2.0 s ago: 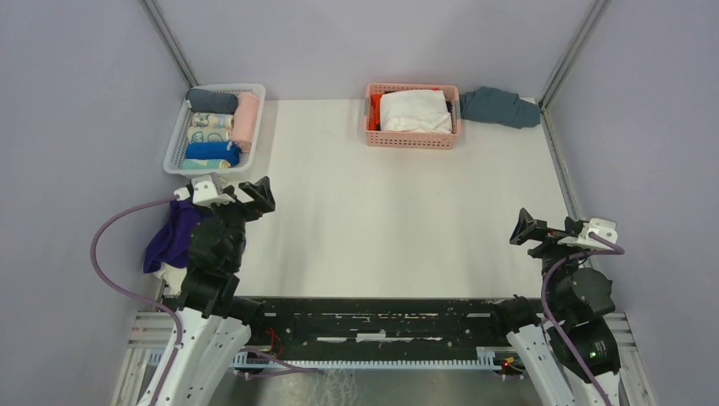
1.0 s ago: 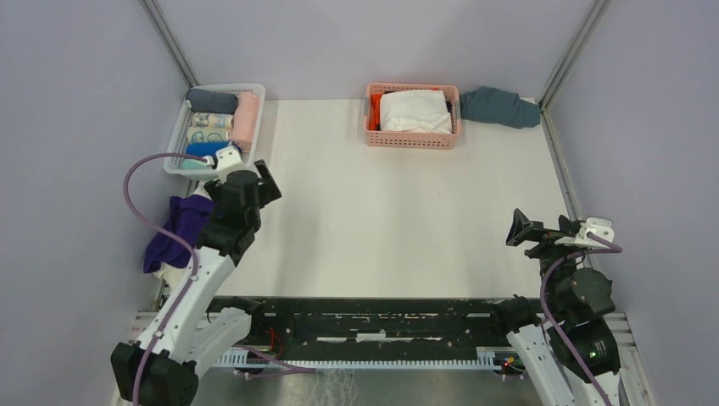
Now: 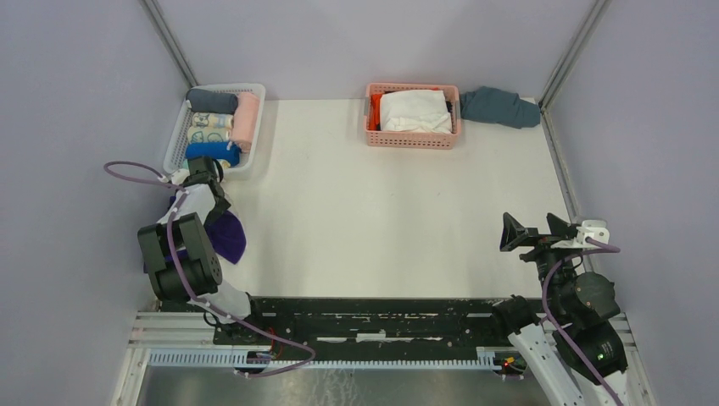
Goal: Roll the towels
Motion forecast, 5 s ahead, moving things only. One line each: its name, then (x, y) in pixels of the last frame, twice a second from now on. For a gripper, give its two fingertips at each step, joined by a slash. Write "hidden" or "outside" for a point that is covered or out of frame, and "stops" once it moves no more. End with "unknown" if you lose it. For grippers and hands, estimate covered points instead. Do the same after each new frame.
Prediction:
purple towel: (194, 232) (198, 222) (243, 179) (364, 186) (388, 211) stops
robot's left gripper: (196, 233)/(214, 216) (198, 216)/(198, 216) (232, 155)/(232, 155) (372, 152)/(372, 152) (348, 191)/(367, 196) (343, 233)/(358, 237) (353, 260)/(365, 267) (355, 258)/(364, 266) (353, 257)/(361, 266) (355, 257)/(360, 264) (353, 234)/(353, 234)
robot's right gripper: (505, 211)/(543, 210) (505, 211)/(543, 210) (504, 211)/(542, 210) (496, 209)/(534, 207) (468, 202)/(502, 199) (445, 202)/(476, 199) (435, 207)/(464, 206) stops

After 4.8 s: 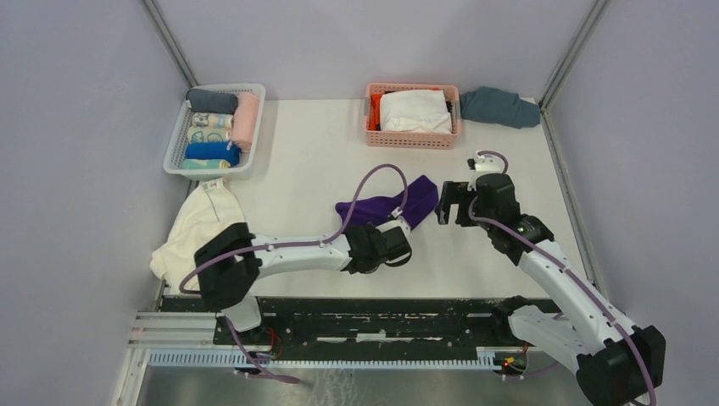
purple towel: (388, 213) (384, 213) (380, 214) (372, 214) (364, 202) (385, 166) (388, 159) (397, 148) (399, 203) (401, 212) (403, 215)
robot's left gripper: (355, 248)/(355, 248) (332, 210)/(332, 210) (308, 195)/(308, 195) (296, 187)/(296, 187) (290, 170)/(290, 170) (282, 122)/(282, 122) (286, 132)/(286, 132) (288, 109)/(288, 109) (297, 216)/(300, 216) (290, 220)/(302, 217) (311, 216)/(322, 213)
robot's right gripper: (437, 208)/(466, 207) (429, 193)/(459, 192) (419, 190)/(442, 189) (423, 194)/(440, 195) (440, 188)/(440, 188) (490, 134)/(490, 134) (498, 133)/(498, 133) (511, 117)/(511, 117) (490, 222)/(494, 225) (487, 228)/(507, 241) (464, 217)/(489, 230)

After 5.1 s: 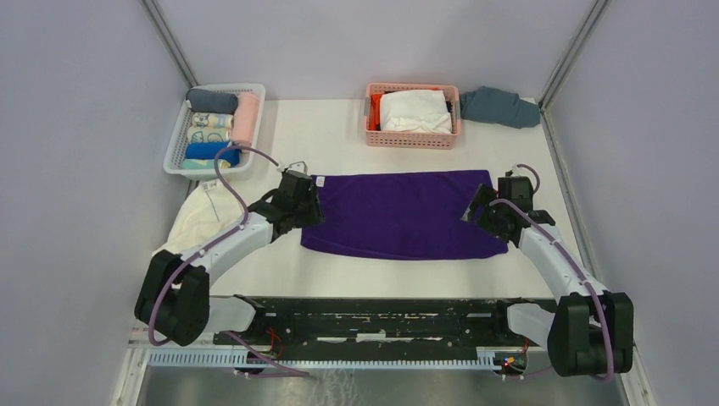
robot's left gripper: (311, 217)/(323, 215) (306, 224)/(318, 221) (310, 198)/(321, 196) (313, 205)/(322, 204) (314, 209)/(324, 208) (309, 216)/(318, 215) (306, 219)/(316, 218) (306, 219)/(316, 218) (306, 219)/(316, 218) (301, 209)/(313, 208) (304, 262)/(316, 259)
robot's right gripper: (463, 217)/(487, 230) (435, 215)/(457, 224) (370, 218)/(388, 214) (333, 238)/(349, 228) (326, 252)/(339, 238) (326, 249)/(342, 233) (320, 264)/(333, 247) (319, 273)/(330, 255) (320, 300)/(326, 280) (342, 268)/(354, 244) (393, 241)/(419, 227)

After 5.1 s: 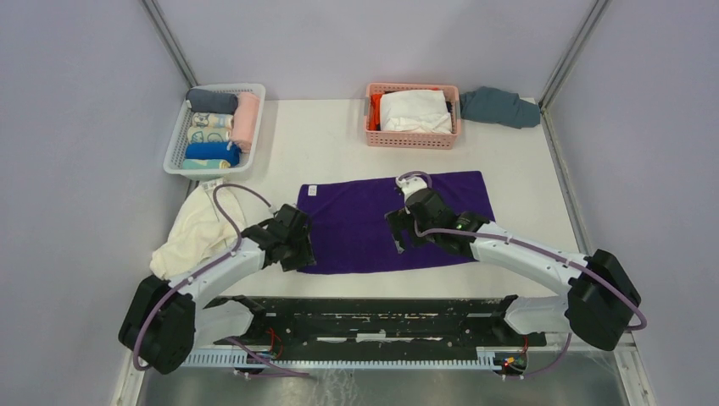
robot's left gripper: (302, 265)/(314, 261) (294, 269)/(306, 262) (294, 226)/(307, 220) (304, 230)/(317, 227) (306, 234)/(319, 231) (305, 233)/(318, 230) (297, 219)/(311, 214) (269, 188)/(297, 179) (284, 181)/(303, 177) (286, 179)/(301, 181) (291, 180)/(302, 183)
robot's right gripper: (396, 239)/(422, 225) (423, 231)/(453, 228) (445, 226)/(476, 229) (458, 229)/(486, 241) (468, 236)/(495, 253) (475, 242)/(500, 261) (477, 229)/(502, 247) (465, 180)/(494, 190) (462, 163)/(488, 163) (470, 170)/(486, 167) (474, 173)/(479, 171)

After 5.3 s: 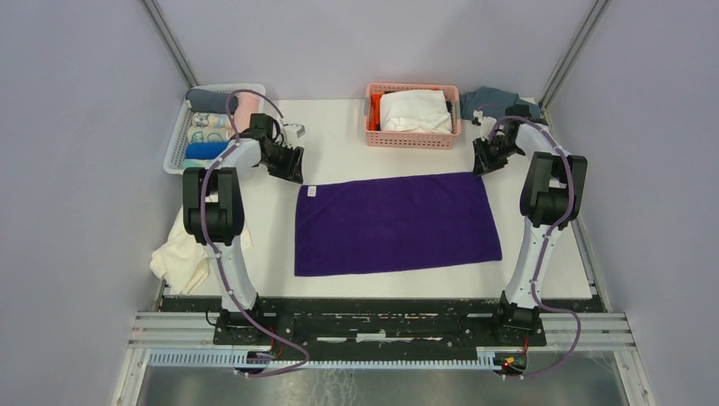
purple towel: (397, 223) (397, 223) (397, 223) (397, 222) (397, 213) (397, 198) (396, 198) (396, 206) (397, 213) stops
robot's left gripper: (293, 178)/(303, 182) (298, 182)/(305, 184) (303, 185)/(309, 187) (308, 187)/(308, 187) (303, 173)/(303, 173) (303, 157)/(303, 157) (298, 157)/(298, 157) (295, 173)/(295, 173) (292, 189)/(292, 189) (293, 206)/(293, 206) (295, 219)/(295, 219)
robot's right gripper: (474, 175)/(477, 174) (476, 176)/(476, 176) (476, 176)/(476, 176) (476, 175)/(476, 175) (481, 163)/(481, 163) (486, 151)/(486, 151) (489, 150)/(489, 150) (492, 165)/(492, 165) (499, 185)/(499, 185) (496, 202)/(496, 202) (495, 211)/(495, 211)

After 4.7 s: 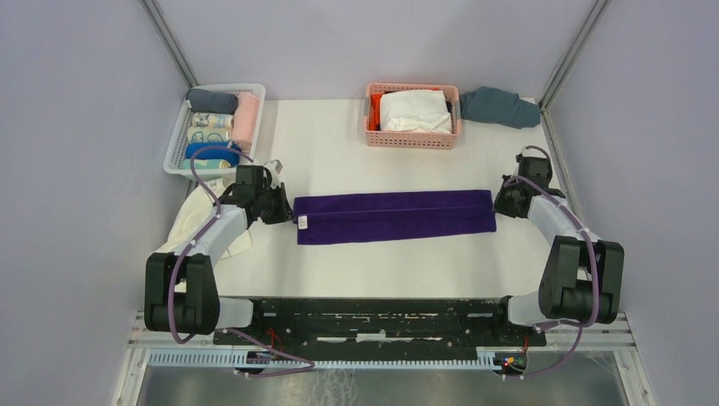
robot's left gripper: (295, 217)/(295, 217) (294, 217)/(294, 217) (295, 230)/(295, 230) (294, 233)/(299, 231) (285, 226)/(298, 221) (324, 218)/(339, 215) (326, 227)/(342, 225) (322, 238)/(338, 236) (316, 230)/(332, 227) (314, 214)/(329, 209) (308, 207)/(323, 202)
robot's right gripper: (495, 209)/(495, 209) (498, 206)/(498, 206) (497, 212)/(497, 212) (493, 215)/(500, 218) (487, 215)/(500, 221) (420, 203)/(437, 202) (388, 226)/(401, 218) (386, 241)/(399, 231) (427, 217)/(448, 213) (479, 191)/(493, 197) (483, 193)/(488, 197)

